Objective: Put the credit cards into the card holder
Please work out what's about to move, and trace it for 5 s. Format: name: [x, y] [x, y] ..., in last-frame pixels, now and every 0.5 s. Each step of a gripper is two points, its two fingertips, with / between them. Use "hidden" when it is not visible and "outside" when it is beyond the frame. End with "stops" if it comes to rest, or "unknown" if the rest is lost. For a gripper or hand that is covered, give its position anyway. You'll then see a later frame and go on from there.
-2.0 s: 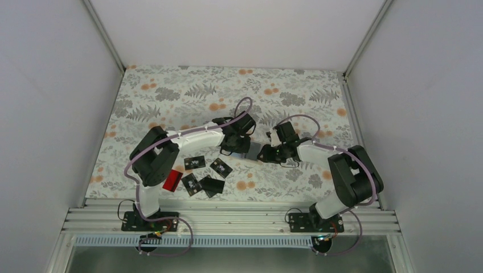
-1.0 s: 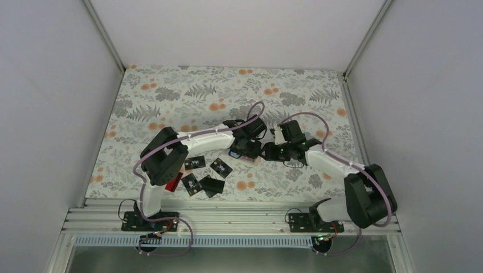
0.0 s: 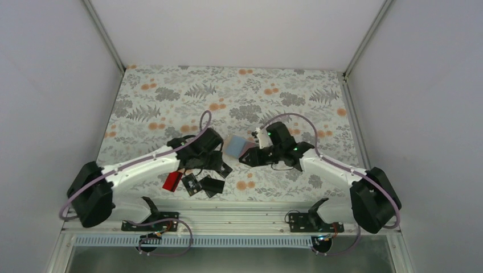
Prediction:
black credit card: [214, 185] [214, 185] [213, 185] [213, 190] stops
robot's left gripper: [211, 161]/[222, 162] [187, 177]/[200, 175] [187, 182]/[199, 180] [191, 182]/[203, 181] [196, 181]/[208, 181] [207, 175]/[218, 176] [210, 178]/[220, 180] [213, 180]/[222, 182] stops
robot's right gripper: [240, 160]/[246, 160] [213, 177]/[220, 173] [211, 182]/[219, 177] [216, 193]/[222, 187] [217, 201]/[224, 197] [225, 201]/[235, 201] [217, 207]/[228, 212] [212, 201]/[220, 208] [211, 199]/[218, 206] [212, 198]/[219, 204] [215, 197]/[220, 201]

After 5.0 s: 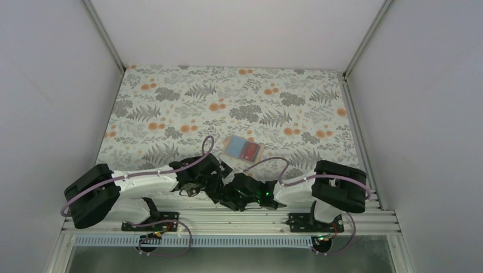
black credit card: [216, 193] [219, 192] [222, 191] [227, 188] [237, 167] [250, 124] [260, 104] [262, 100] [264, 100] [262, 101] [259, 105]
robot's left gripper: [213, 184]/[223, 186] [213, 184]/[223, 186] [214, 184]/[224, 186] [215, 183]/[224, 185] [219, 162]/[229, 163] [226, 128]/[239, 127] [244, 102]/[254, 101] [251, 99]/[259, 99] [252, 102]/[260, 101] [260, 98]/[261, 98] [257, 104]/[257, 104]
robot's right gripper: [214, 197]/[220, 202] [217, 195]/[221, 199] [221, 191]/[223, 193] [223, 190]/[224, 190] [230, 172]/[230, 172] [258, 123]/[259, 124] [264, 107]/[263, 108] [268, 107]/[267, 108] [269, 107]/[269, 108] [267, 109]/[267, 110] [262, 112]/[270, 111]

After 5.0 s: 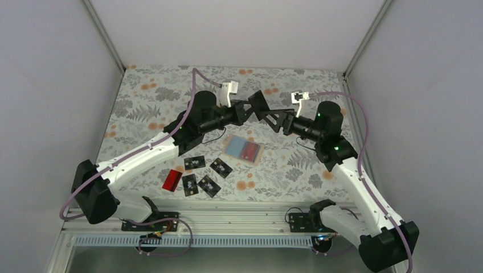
black credit card: [259, 105] [254, 116] [257, 127] [258, 129] [257, 135] [254, 149] [251, 149] [250, 148] [249, 146] stops
robot's left gripper: [257, 104]/[257, 104] [252, 114]/[252, 114] [254, 124]/[254, 125] [254, 126]/[255, 127] [234, 127]/[247, 132] [221, 140]/[234, 144] [223, 140]/[229, 142] [225, 140]/[226, 140] [220, 147]/[228, 149] [219, 151]/[228, 153] [221, 152]/[228, 154]
robot's right gripper: [262, 113]/[270, 111] [259, 127]/[264, 120] [260, 132]/[260, 127] [260, 131]/[260, 131] [261, 138]/[261, 138] [256, 150]/[256, 151] [253, 150]/[253, 150] [252, 149]/[253, 149] [250, 147]/[251, 148] [248, 144]/[249, 144] [248, 144]/[248, 144]

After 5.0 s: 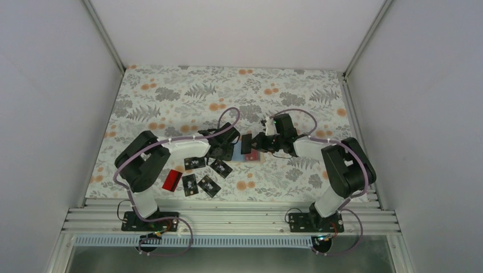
black credit card: [246, 144] [244, 146] [243, 148] [242, 150] stops
robot's right gripper: [248, 144]/[248, 144] [246, 146]/[247, 146] [245, 148]/[245, 149] [242, 150]/[242, 150] [239, 151]/[240, 151] [239, 151]/[239, 151] [238, 151]/[241, 153] [237, 150]/[244, 153] [236, 146]/[244, 150] stops

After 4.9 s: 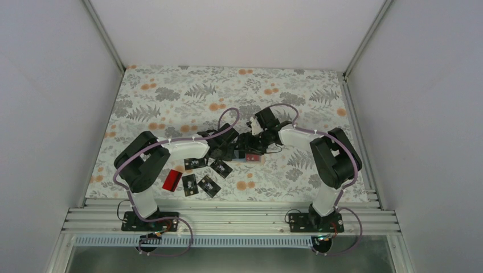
tan folding card holder: [245, 152] [245, 152] [245, 152] [245, 152] [245, 152] [245, 151] [243, 151] [240, 151] [237, 151] stops
robot's right gripper: [234, 148]/[245, 152] [234, 145]/[247, 148] [254, 143]/[269, 145] [257, 147]/[271, 151] [255, 150]/[267, 155] [253, 150]/[264, 154] [252, 146]/[262, 151] [247, 143]/[256, 147] [236, 142]/[246, 146] [229, 145]/[238, 149] [223, 148]/[231, 152]

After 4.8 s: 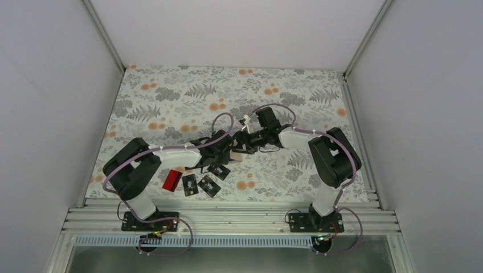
robot's left gripper: [222, 154]/[223, 154] [220, 157]/[220, 157] [222, 156]/[223, 156] [231, 152]/[231, 152] [230, 149]/[235, 149] [223, 126]/[228, 126] [237, 139]/[238, 139] stops
robot's right gripper: [225, 147]/[233, 150] [228, 147]/[235, 150] [235, 145]/[238, 146] [237, 150]/[239, 151] [239, 153]/[239, 153] [239, 153]/[239, 153] [239, 153]/[239, 153] [239, 152]/[240, 152] [240, 151]/[241, 152] [239, 149]/[242, 149] [235, 147]/[238, 147]

